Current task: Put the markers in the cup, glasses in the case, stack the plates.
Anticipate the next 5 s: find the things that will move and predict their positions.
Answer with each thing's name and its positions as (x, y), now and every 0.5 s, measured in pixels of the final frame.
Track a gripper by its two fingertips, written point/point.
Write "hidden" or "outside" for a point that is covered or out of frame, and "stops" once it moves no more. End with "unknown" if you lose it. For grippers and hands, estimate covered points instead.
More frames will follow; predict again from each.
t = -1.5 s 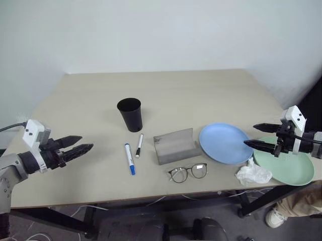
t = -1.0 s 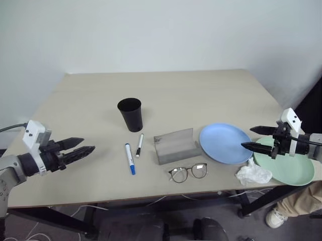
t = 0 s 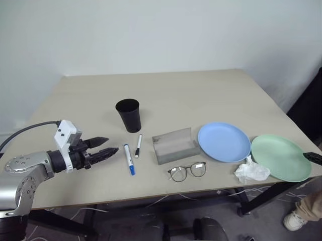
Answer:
green plate: (281, 158) (281, 158) (281, 158) (281, 156) (280, 153) (280, 153) (280, 153) (282, 154) (278, 149) (272, 132) (235, 131)
right gripper: (303, 154)/(308, 159) (300, 157)/(305, 162) (298, 160)/(302, 165) (299, 154)/(302, 159) outside (308, 139)/(317, 154) (301, 153)/(305, 158) (301, 160)/(304, 164) (300, 150)/(303, 154) (294, 133)/(297, 137) (254, 127)/(257, 130)

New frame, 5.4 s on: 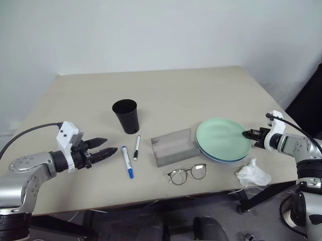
crumpled white tissue: (253, 174) (253, 174) (253, 174) (253, 174) (254, 174) (254, 173) (252, 161) (242, 123) (228, 135) (220, 141) (220, 141)
left gripper: (108, 140)/(118, 149) (107, 139)/(117, 148) (108, 138)/(118, 147) (109, 137)/(119, 146) (109, 137)/(119, 146) (109, 137)/(119, 146) (109, 136)/(119, 145) (110, 134)/(120, 143) (114, 130)/(123, 141) (131, 126)/(139, 138) (171, 139)/(172, 155)
right gripper: (242, 133)/(245, 136) (241, 134)/(243, 138) (244, 147)/(245, 154) (247, 160)/(246, 170) (249, 170)/(247, 182) (248, 172)/(248, 178) (247, 161)/(247, 165) (238, 122)/(239, 126) (228, 133)/(228, 138) (229, 129)/(225, 139) (227, 127)/(224, 138)

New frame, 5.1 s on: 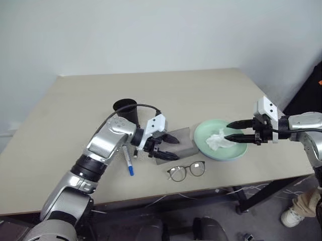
eyeglasses: (188, 172) (188, 172) (188, 172) (190, 167) (193, 161) (196, 154) (183, 139) (178, 146) (177, 149) stops
left gripper: (180, 142)/(179, 159) (189, 153)/(187, 168) (193, 158)/(192, 174) (194, 155)/(193, 168) (196, 153)/(196, 161) (198, 151)/(198, 155) (185, 137)/(185, 140) (181, 144)/(180, 147) (181, 146)/(180, 150) (182, 138)/(184, 146) (180, 124)/(180, 126)

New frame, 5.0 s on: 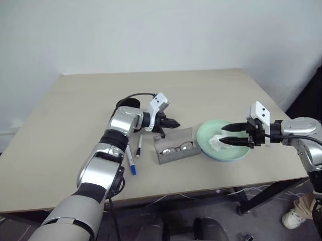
black-capped marker: (139, 146) (139, 146) (139, 146) (139, 146) (139, 146) (139, 146) (139, 146) (140, 146) (164, 126) (147, 80) (128, 81)
left gripper: (180, 124)/(180, 126) (180, 134)/(180, 136) (176, 144)/(176, 146) (162, 131)/(165, 133) (139, 131)/(152, 134) (135, 135)/(150, 138) (137, 140)/(149, 142) (139, 142)/(143, 143) (166, 123)/(168, 125) (148, 76)/(151, 77) (128, 76)/(131, 77)
right gripper: (221, 129)/(219, 140) (221, 129)/(218, 140) (221, 129)/(218, 140) (220, 129)/(218, 141) (218, 131)/(216, 143) (218, 132)/(216, 143) (218, 132)/(215, 143) (218, 132)/(215, 143) (216, 132)/(214, 143) stops

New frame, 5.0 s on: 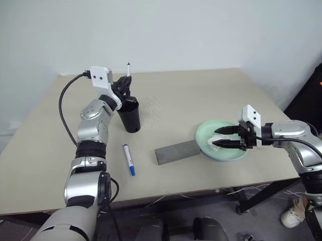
black-capped marker: (128, 81) (127, 93) hidden hidden hidden hidden hidden hidden hidden hidden hidden
blue-capped marker: (130, 160) (130, 160) (130, 160) (130, 160) (130, 160) (128, 161) (127, 161) (126, 162) (126, 163) (138, 163) (151, 115)
left gripper: (128, 76)/(131, 77) (127, 87)/(130, 88) (124, 89)/(135, 91) (121, 89)/(140, 93) (96, 104)/(113, 110) (122, 137)/(139, 141) (123, 142)/(142, 145) (124, 144)/(142, 147) (123, 147)/(130, 149) (146, 148)/(150, 150) (156, 97)/(160, 99)
right gripper: (214, 132)/(212, 143) (214, 131)/(211, 142) (214, 131)/(211, 142) (214, 131)/(211, 142) (214, 132)/(212, 143) (212, 134)/(210, 145) (212, 134)/(210, 146) (212, 133)/(210, 145) (210, 132)/(209, 144) (209, 132)/(207, 143) (208, 131)/(206, 143)

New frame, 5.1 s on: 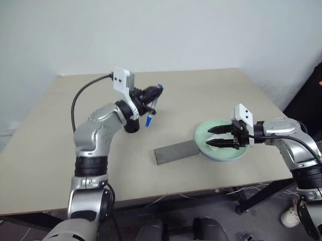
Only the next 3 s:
blue-capped marker: (154, 105) (133, 74) (123, 85) (123, 91) (126, 104) (126, 113) (124, 115)
left gripper: (157, 87)/(163, 89) (131, 54)/(138, 55) (120, 66)/(126, 67) (119, 72)/(125, 73) (115, 75)/(130, 76) (108, 83)/(128, 91) (92, 110)/(109, 122)
right gripper: (207, 131)/(206, 143) (206, 130)/(204, 142) (206, 130)/(204, 142) (206, 130)/(204, 142) (206, 130)/(204, 142) (208, 131)/(206, 142) (216, 132)/(214, 143)

